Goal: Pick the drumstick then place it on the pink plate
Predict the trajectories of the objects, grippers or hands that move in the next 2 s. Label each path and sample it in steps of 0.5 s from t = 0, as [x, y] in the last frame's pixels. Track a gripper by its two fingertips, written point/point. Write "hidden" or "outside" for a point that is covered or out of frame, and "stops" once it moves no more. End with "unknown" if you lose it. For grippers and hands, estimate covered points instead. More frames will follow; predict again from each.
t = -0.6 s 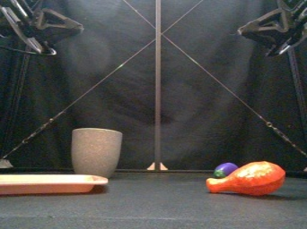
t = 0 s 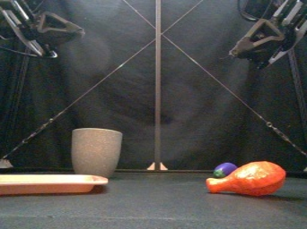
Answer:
left gripper: [84, 32]/[83, 34] [84, 35]/[83, 38] [84, 42]/[83, 44] [82, 48]/[81, 51] [82, 50]/[81, 53]
right gripper: [231, 53]/[231, 55] [245, 66]/[245, 68] [230, 105]/[228, 111] [223, 125]/[221, 145] [225, 153]/[228, 167]

